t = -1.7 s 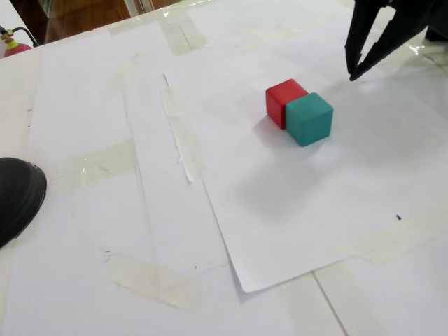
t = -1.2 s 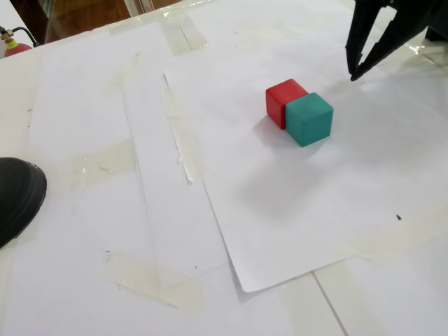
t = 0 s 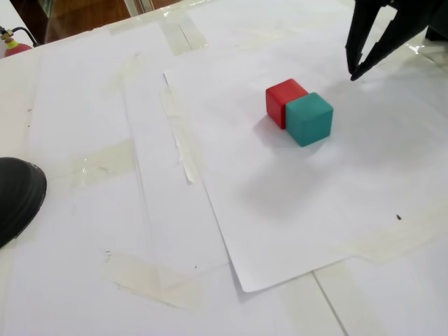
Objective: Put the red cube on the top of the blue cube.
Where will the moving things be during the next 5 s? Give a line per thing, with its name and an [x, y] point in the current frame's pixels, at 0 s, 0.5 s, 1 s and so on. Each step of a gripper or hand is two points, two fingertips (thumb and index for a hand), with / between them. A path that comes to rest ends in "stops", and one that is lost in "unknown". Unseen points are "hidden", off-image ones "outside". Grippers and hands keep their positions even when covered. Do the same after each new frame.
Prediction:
gripper: [350, 79]/[350, 79] [350, 79]/[350, 79] [337, 70]/[337, 70] outside outside outside outside [301, 27]/[301, 27] [294, 57]/[294, 57] [304, 77]/[291, 80] [312, 84]/[281, 93]

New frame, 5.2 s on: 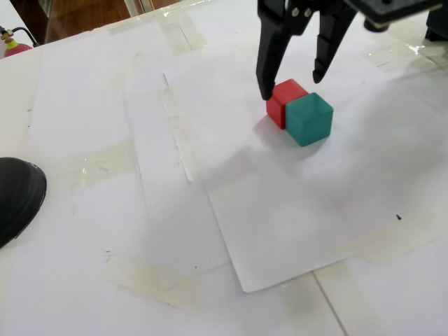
red cube: [287, 104] [287, 104] [287, 104] [288, 103] [291, 102] [296, 100] [302, 93] [300, 78] [302, 70] [311, 74] [318, 78]
gripper: [311, 89]/[278, 99] [306, 98]/[272, 108] [307, 108]/[274, 120] [306, 111]/[273, 123] [304, 111]/[271, 122] [304, 111]/[283, 118] [310, 108]/[290, 115] [306, 88]/[285, 95] [311, 81]/[288, 88] [325, 91]/[301, 99] [326, 91]/[302, 100]

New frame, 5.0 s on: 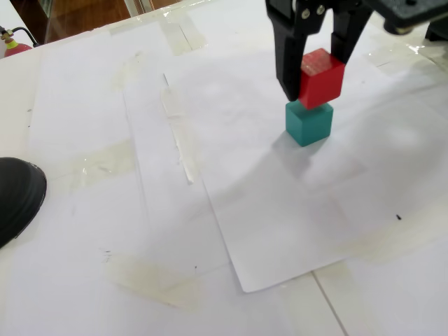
red cube: [318, 78] [318, 78] [318, 83] [319, 86] [318, 88] [316, 90] stops
gripper: [326, 91]/[302, 100] [326, 91]/[302, 100] [327, 94]/[303, 103] [325, 100]/[301, 108] [325, 99]/[302, 106] [321, 104]/[298, 111] [330, 101]/[280, 119] [340, 97]/[274, 123] [349, 81]/[279, 106] outside [402, 2]/outside

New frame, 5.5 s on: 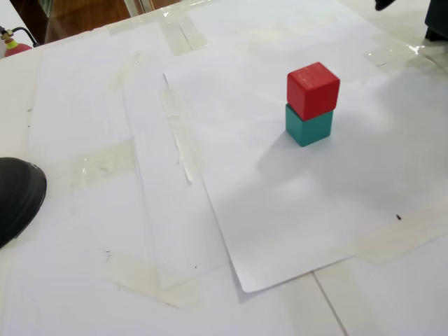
red cube: [313, 91] [319, 87] [312, 130] [307, 126] stops
teal cube: [309, 119] [305, 116] [298, 110] [292, 105] stops
human hand: outside [316, 123]/[262, 95] [315, 162]/[268, 127] outside outside outside outside outside outside outside outside
gripper: [377, 13]/[377, 13] [372, 9]/[372, 9] [370, 9]/[370, 9] [371, 17]/[371, 17] [375, 18]/[375, 18] outside [332, 63]/[332, 63] [317, 76]/[317, 76] [321, 53]/[321, 53] [346, 70]/[340, 72] [332, 87]/[309, 92]

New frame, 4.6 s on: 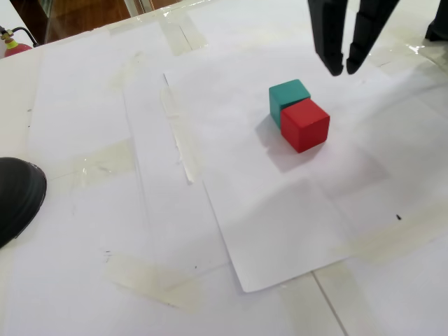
red cube: [305, 125] [305, 125] [305, 125] [305, 124] [306, 124] [313, 122] [308, 124] [304, 125] [306, 125] [308, 125] [312, 117]
gripper: [345, 78]/[337, 80] [331, 91]/[303, 99] [329, 111]/[290, 122] [327, 124]/[289, 134] [326, 128]/[290, 137] [327, 130]/[299, 137] [330, 132]/[305, 139] [316, 119]/[288, 125] [319, 127]/[284, 132] [317, 134]/[293, 136] [320, 132]/[298, 135]

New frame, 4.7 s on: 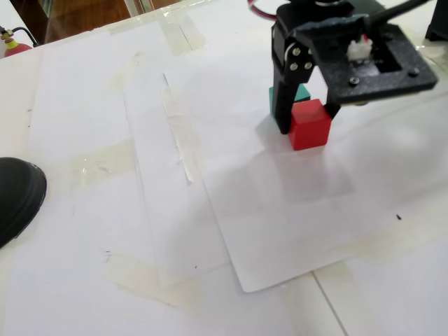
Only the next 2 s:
red cube: [309, 125] [314, 112] [314, 96] [300, 75] [287, 64]
gripper: [317, 134]/[294, 136] [321, 131]/[299, 134] [324, 104]/[299, 108] [309, 84]/[284, 88] [292, 74]/[269, 78]

